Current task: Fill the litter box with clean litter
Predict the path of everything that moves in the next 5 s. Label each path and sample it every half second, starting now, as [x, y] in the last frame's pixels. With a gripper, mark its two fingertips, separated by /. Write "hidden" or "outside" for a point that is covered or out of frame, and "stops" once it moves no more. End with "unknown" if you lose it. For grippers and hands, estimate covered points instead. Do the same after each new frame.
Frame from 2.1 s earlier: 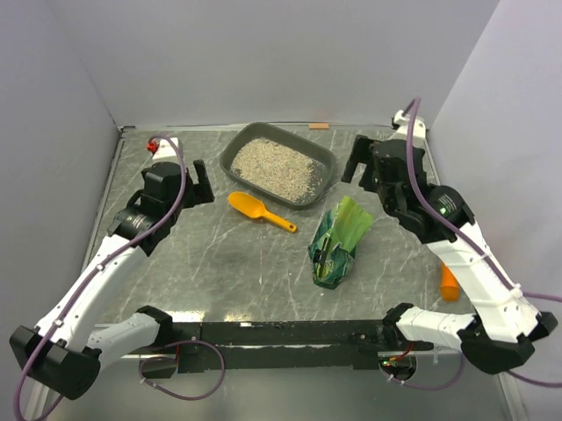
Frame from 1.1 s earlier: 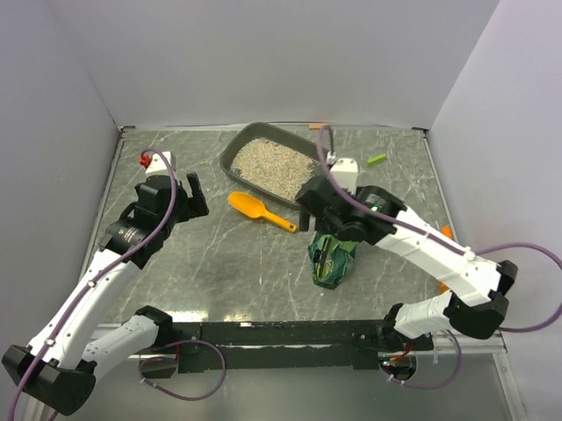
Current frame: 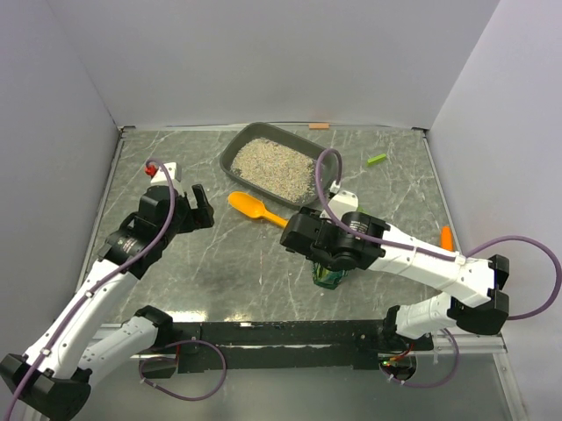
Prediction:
black bag clip: [323, 257] [323, 257] hidden hidden hidden hidden [390, 204] [385, 225] [383, 229] stops
robot's left gripper: [179, 214]/[211, 210] [181, 215]/[213, 211] [182, 215]/[213, 211] [184, 216]/[215, 213] [186, 216]/[217, 213] [187, 218]/[219, 215] [191, 217]/[222, 216] [195, 216]/[226, 215] [195, 217]/[226, 217] stops
robot's right gripper: [297, 241]/[327, 250] [303, 250]/[330, 257] [305, 252]/[325, 258] [321, 257]/[321, 257] [320, 247]/[320, 247] [341, 207]/[342, 207] [399, 195]/[400, 196] [392, 214]/[393, 214] [381, 224]/[391, 228] [383, 211]/[399, 219] [369, 209]/[383, 219]

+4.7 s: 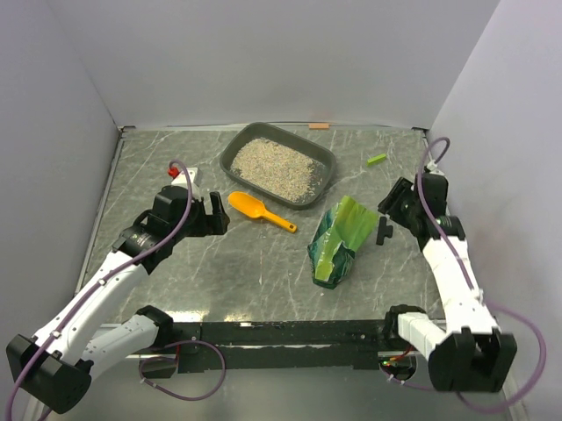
green litter bag: [339, 242] [339, 242] [339, 242] [338, 240] [332, 236] [301, 223] [265, 216] [237, 221] [221, 228] stops
robot's left gripper: [197, 219]/[227, 220] [199, 220]/[229, 220] [198, 219]/[228, 220] [198, 219]/[228, 220] [198, 220]/[228, 220] [187, 206]/[219, 204] [173, 200]/[207, 197] [167, 204]/[201, 203] [170, 211]/[203, 211] [173, 195]/[207, 194] [177, 162]/[213, 172]
robot's right gripper: [381, 205]/[396, 214] [362, 216]/[376, 226] [355, 220]/[367, 229] [350, 216]/[357, 222] [337, 207]/[337, 207] [306, 201]/[306, 201] [256, 180]/[256, 180] [226, 197]/[226, 197] [210, 208]/[214, 191] [250, 215]/[255, 199] [265, 245]/[271, 230]

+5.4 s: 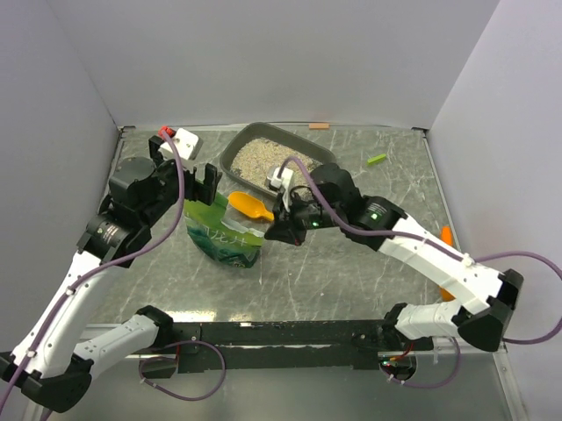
robot's left gripper: [186, 155]/[220, 173] [175, 156]/[211, 172] [175, 160]/[211, 174] [175, 160]/[211, 174] [177, 164]/[212, 178] [176, 164]/[211, 178] [176, 164]/[211, 179] [175, 161]/[211, 177] [179, 166]/[213, 181] stops
robot's right gripper: [264, 236]/[264, 235] [241, 227]/[241, 227] [233, 225]/[233, 225] [229, 228]/[229, 228] [225, 240]/[225, 240] [222, 250]/[229, 240] [224, 238]/[239, 219] [229, 233]/[243, 212] [227, 237]/[240, 218] [226, 239]/[232, 229] [241, 220]/[241, 220]

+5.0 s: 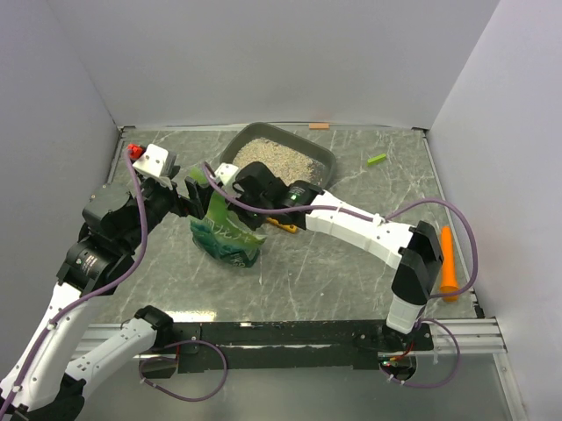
green litter bag: [225, 225] [230, 226] [233, 227] [233, 228] [233, 228] [235, 230] [236, 232] [232, 237] [220, 248] [212, 255] [212, 256]
robot's left gripper: [180, 168]/[214, 183] [176, 168]/[211, 184] [174, 172]/[208, 188] [178, 174]/[212, 194] [193, 170]/[216, 202] [207, 177]/[222, 210] [217, 210]/[217, 210] [196, 216]/[196, 216] [190, 227]/[190, 227] [196, 231]/[196, 231] [181, 226]/[196, 243]
robot's right gripper: [242, 218]/[242, 218] [254, 205]/[254, 205] [249, 203]/[259, 190] [267, 197]/[283, 178] [285, 238]/[300, 217] [290, 252]/[303, 230] [287, 255]/[300, 233] [277, 242]/[292, 222] [268, 233]/[285, 215] [267, 234]/[282, 217] [269, 226]/[282, 209]

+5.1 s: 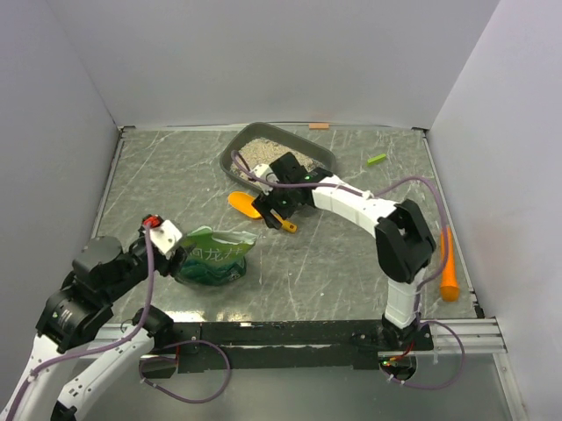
yellow plastic scoop: [258, 210] [258, 210] [258, 210] [258, 210] [248, 200] [265, 202] [284, 206] [286, 210] [275, 217] [265, 221] [251, 209]
robot's left gripper: [179, 225]/[196, 243] [158, 206]/[190, 231] [152, 200]/[186, 223] [150, 203]/[184, 225] [147, 200]/[179, 220] [181, 166]/[209, 184] [229, 173]/[245, 180] [236, 194]/[250, 199] [233, 196]/[247, 203] [241, 205]/[247, 208] [220, 199]/[221, 199]
robot's right gripper: [268, 226]/[281, 210] [267, 229]/[279, 214] [269, 231]/[279, 218] [274, 230]/[278, 225] [267, 225]/[271, 219] [292, 218]/[298, 210] [315, 230]/[320, 221] [316, 231]/[321, 222] [302, 239]/[306, 230] [297, 242]/[301, 233] [287, 236]/[305, 207]

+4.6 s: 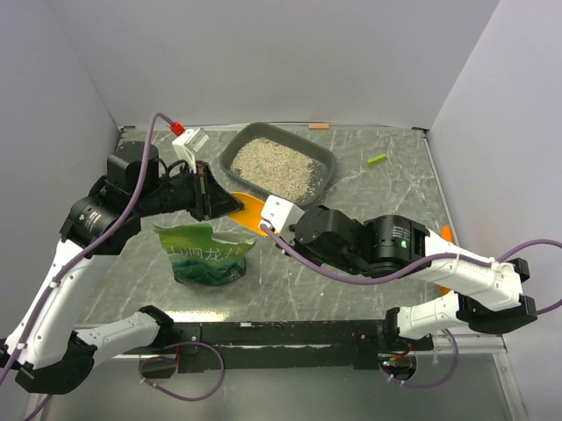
yellow plastic scoop: [263, 220] [247, 206] [245, 198] [258, 199] [252, 196] [250, 190] [249, 187] [249, 187] [249, 189] [253, 195] [267, 206]
robot's left gripper: [242, 205]/[243, 206] [206, 195]/[207, 195] [220, 191]/[221, 191] [222, 186]/[222, 186] [221, 185]/[222, 186] [219, 180]/[219, 180] [219, 180]/[219, 180] [219, 179]/[219, 179] [219, 181]/[219, 181] [213, 178]/[222, 182] [194, 176]/[211, 182]
robot's right gripper: [295, 242]/[300, 232] [285, 212]/[306, 187] [266, 184]/[280, 172] [292, 188]/[300, 177] [292, 198]/[296, 185] [283, 204]/[284, 191] [278, 205]/[280, 194] [278, 201]/[280, 193] [278, 198]/[279, 190] [277, 196]/[278, 193] [293, 189]/[296, 186]

